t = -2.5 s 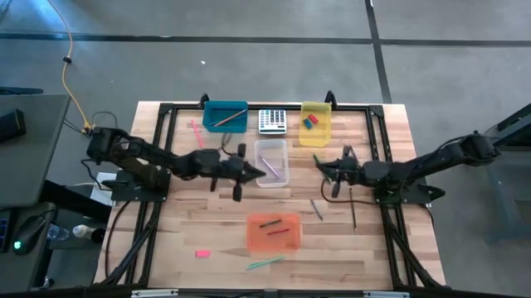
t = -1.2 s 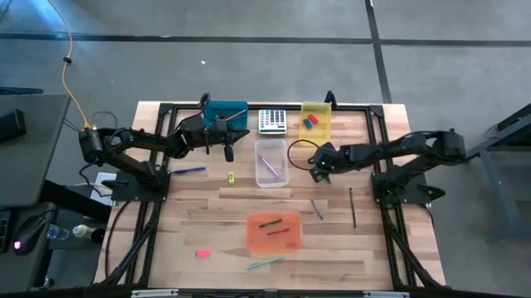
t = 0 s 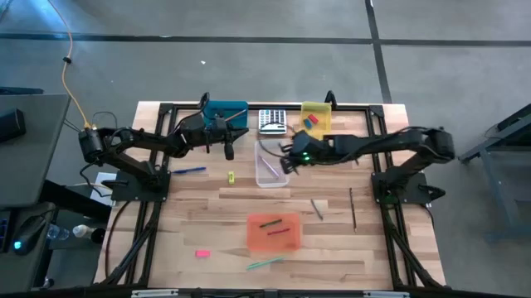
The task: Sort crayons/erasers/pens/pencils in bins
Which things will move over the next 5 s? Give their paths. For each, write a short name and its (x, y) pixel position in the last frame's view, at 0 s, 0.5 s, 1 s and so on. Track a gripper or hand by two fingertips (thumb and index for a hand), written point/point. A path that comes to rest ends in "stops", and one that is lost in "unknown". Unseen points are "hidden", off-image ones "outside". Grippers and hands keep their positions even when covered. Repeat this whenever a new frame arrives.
dark green pen: (291, 162) (273, 166) stops
robot's left gripper: (249, 130)/(249, 130) (248, 130)/(249, 130) (248, 130)/(249, 130) (249, 131)/(249, 131) (250, 135)/(250, 135) (256, 150)/(256, 150) (242, 157)/(242, 157) (222, 153)/(222, 153) (233, 164)/(233, 164) (226, 169)/(231, 172) (225, 175)/(233, 178)
robot's right gripper: (285, 157)/(285, 157) (268, 161)/(269, 160) (266, 162)/(271, 159) (273, 160)/(275, 156) (277, 160)/(277, 160) (295, 153)/(295, 153) (298, 151)/(298, 151) (298, 152)/(298, 152) (300, 147)/(300, 147) stops

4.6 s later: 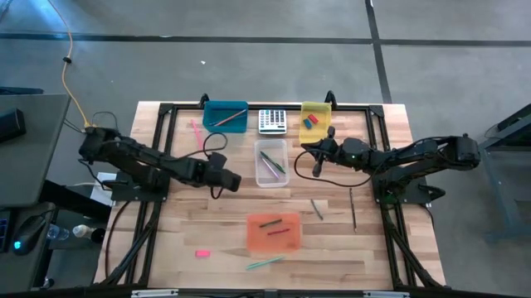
yellow eraser: hidden (231, 177) (233, 177) (233, 177) (232, 175) (239, 170) (247, 163) (250, 160) (252, 160) (252, 160) hidden
robot's left gripper: (226, 171)/(232, 173) (227, 176)/(235, 178) (232, 177)/(238, 182) (229, 181)/(231, 184) (230, 176)/(231, 178) (237, 170)/(238, 172) (246, 163)/(247, 165) (253, 157)/(254, 160) (256, 157)/(256, 159) (254, 155)/(255, 163) (246, 144)/(249, 152)
robot's right gripper: (301, 145)/(301, 145) (301, 146)/(301, 146) (301, 146)/(301, 146) (301, 146)/(301, 146) (301, 146)/(301, 146) (300, 146)/(300, 146) (284, 148)/(285, 147) (258, 159)/(261, 156) (255, 159)/(256, 158) (258, 156)/(258, 156) (272, 140)/(272, 139)

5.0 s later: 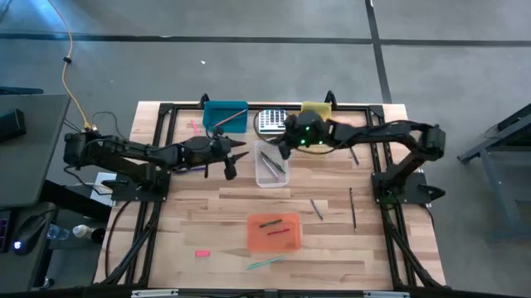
yellow eraser: hidden hidden hidden hidden (316, 131) (317, 130) (321, 135) (325, 141) (326, 142) (325, 137) (323, 131)
yellow bin: (315, 124) (315, 124) (315, 124) (315, 124) (315, 124) (316, 123) (320, 128) (326, 135) (327, 136) (324, 131) (321, 124)
robot's left gripper: (246, 144)/(249, 152) (241, 136)/(243, 141) stops
robot's right gripper: (272, 140)/(272, 139) (309, 117)/(310, 116) (314, 119)/(315, 118) (324, 112)/(326, 111) (324, 107)/(324, 107) (323, 104)/(323, 104) (327, 135)/(327, 135) (339, 151)/(339, 151) (337, 160)/(337, 160) (336, 150)/(336, 150) (334, 142)/(334, 142)

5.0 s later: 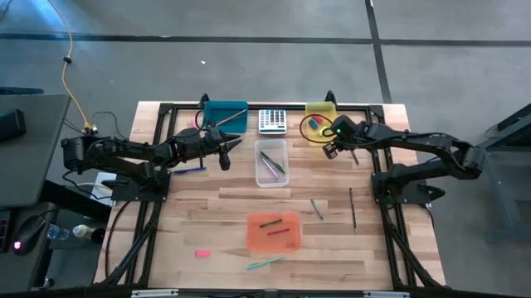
gray-purple crayon: (353, 155) (353, 155) (353, 155) (353, 155) (353, 155) (349, 157) (344, 160) hidden hidden hidden hidden
robot's right gripper: (334, 142)/(334, 142) (332, 144)/(332, 144) (346, 158)/(347, 157) (347, 152)/(354, 150) (348, 157)/(354, 156) (349, 158)/(350, 158) (331, 166)/(331, 166) (288, 203)/(288, 202) (275, 226)/(275, 225) (274, 229)/(275, 221) (291, 219)/(292, 218)

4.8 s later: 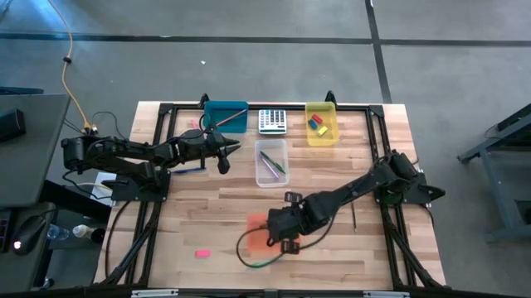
pink pencil: (197, 136) (197, 136) (197, 136) (197, 136) (197, 136) (195, 138) (194, 140) (184, 142) (175, 142) stops
robot's left gripper: (239, 143)/(240, 146) (239, 144)/(241, 147) (223, 141)/(223, 141) (204, 142)/(210, 143) (197, 145)/(205, 145) (195, 148)/(198, 148) (189, 153)/(189, 153) (180, 148)/(180, 149) (190, 136)/(190, 136) (190, 138)/(192, 139) (195, 125)/(195, 125)
robot's right gripper: (283, 227)/(283, 221) (292, 208)/(292, 208) (297, 158)/(297, 158) (303, 143)/(303, 143) (307, 137)/(307, 137) stops

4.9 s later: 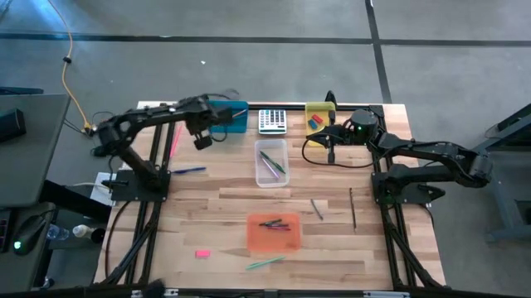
hand on the left: outside (153, 287)/(146, 278) (156, 284)/(150, 275) (161, 281)/(156, 273) outside outside (140, 286)/(130, 278) outside outside outside outside
robot's left gripper: (191, 125)/(191, 125) (192, 123)/(192, 123) (188, 119)/(188, 119) (205, 111)/(205, 111) (186, 114)/(186, 114) (179, 117)/(179, 117) (177, 112)/(177, 112) (176, 139)/(176, 139) (175, 153)/(175, 153) (170, 143)/(170, 143) (171, 144)/(171, 144)

